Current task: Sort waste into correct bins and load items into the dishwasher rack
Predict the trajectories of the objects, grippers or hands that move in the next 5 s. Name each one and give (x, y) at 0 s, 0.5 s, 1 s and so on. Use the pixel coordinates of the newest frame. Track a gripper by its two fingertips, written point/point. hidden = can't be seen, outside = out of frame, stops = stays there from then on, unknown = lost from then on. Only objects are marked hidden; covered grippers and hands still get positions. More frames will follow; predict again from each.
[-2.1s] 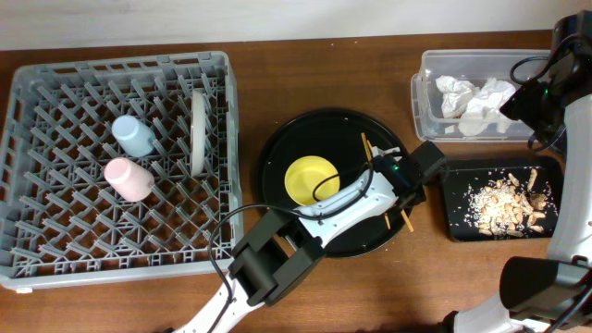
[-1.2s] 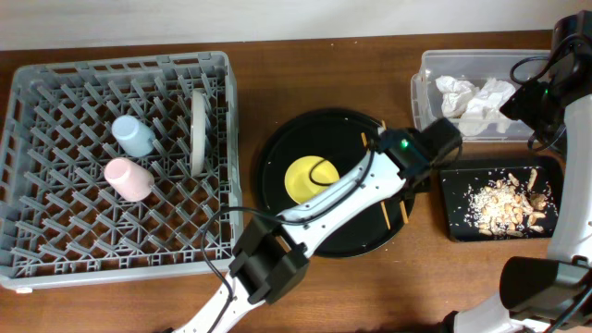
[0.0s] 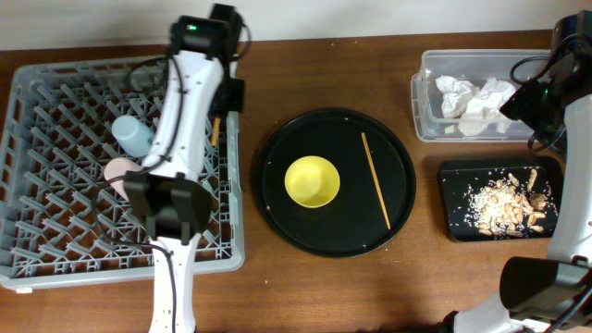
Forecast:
wooden chopstick: (221, 94) (179, 103) (219, 106) (221, 110) (225, 133) stops
wooden chopstick: (376, 180) (376, 180) (376, 180) (376, 180) (376, 180) (376, 180) (376, 180) (376, 180) (374, 179) (358, 171) (286, 140)
robot's left gripper: (218, 116)/(218, 116) (170, 132)/(170, 132) (226, 120)/(226, 120) (220, 131)/(220, 131) (200, 135)/(233, 129) (289, 133)/(318, 129) (374, 164)/(405, 163) (372, 172)/(385, 171) (372, 173)/(375, 172) (377, 146)/(377, 146) (259, 90)/(259, 90)

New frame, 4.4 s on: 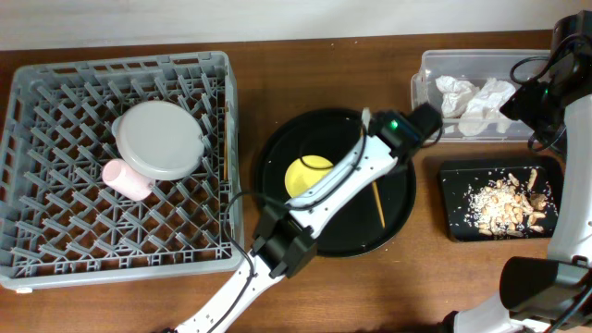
wooden chopstick: (373, 177) (300, 146) (228, 116) (222, 124) stops
yellow bowl: (312, 181) (312, 181) (312, 181) (312, 181) (312, 181) (312, 181) (312, 181) (312, 181) (312, 185) (201, 161) (87, 137)
robot's left gripper: (373, 165)/(373, 165) (289, 98)/(289, 98) (218, 94)/(218, 94) (209, 107)/(228, 105) (209, 79)/(258, 76) (298, 187)/(338, 202) (321, 183)/(356, 202) (332, 199)/(348, 208) (336, 201)/(336, 201) (276, 125)/(276, 125) (98, 111)/(98, 111)

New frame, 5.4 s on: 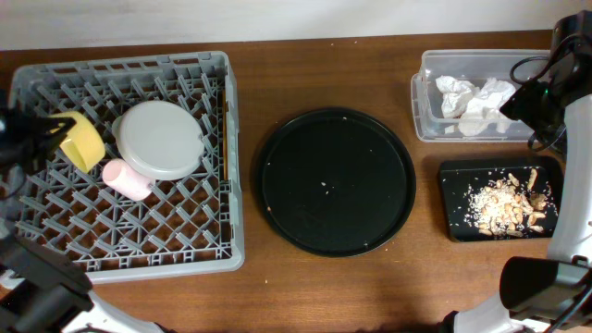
yellow bowl: (78, 142) (75, 165) (74, 177) (73, 189) (72, 202) (70, 206) (68, 211) stops
robot's left gripper: (72, 122)/(72, 122) (69, 149)/(69, 149) (61, 161)/(61, 160) (42, 189)/(27, 170) (15, 188)/(14, 187) (79, 185)/(79, 185) (47, 222)/(47, 222) (51, 203)/(51, 203) (179, 157)/(222, 138) (286, 180)/(332, 195) (289, 186)/(335, 202)

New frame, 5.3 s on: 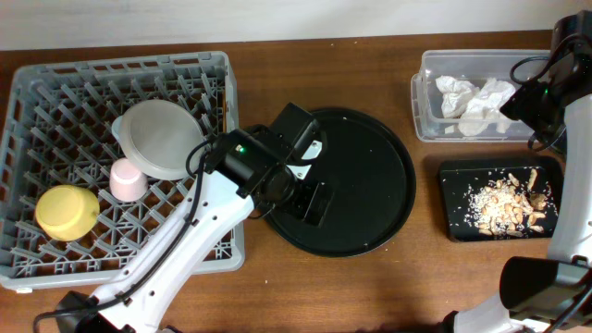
robot's left gripper: (278, 194)/(325, 211) (283, 185)/(321, 211) (243, 176)/(282, 203) (182, 194)/(233, 211) (167, 202)/(217, 208) (144, 217)/(193, 210) stops
robot's right gripper: (520, 118)/(564, 153) (520, 118)/(564, 153) (520, 118)/(564, 153) (520, 118)/(564, 153) (520, 118)/(564, 153) (520, 118)/(564, 153) (520, 118)/(564, 153) (520, 118)/(564, 153) (520, 118)/(564, 153) (520, 118)/(564, 153) outside

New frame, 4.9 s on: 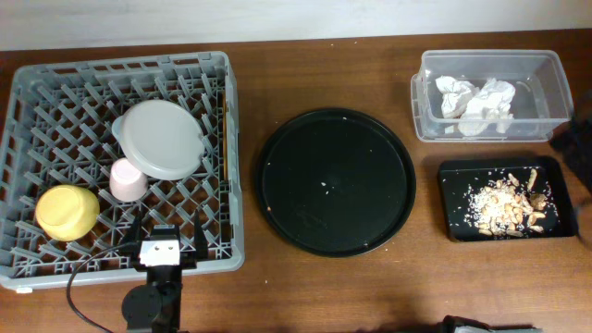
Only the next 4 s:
robot's right gripper: (581, 128)/outside (557, 191)/outside (437, 200)/(482, 200) (422, 193)/(463, 190) (422, 199)/(466, 200) (414, 203)/(462, 198) stops

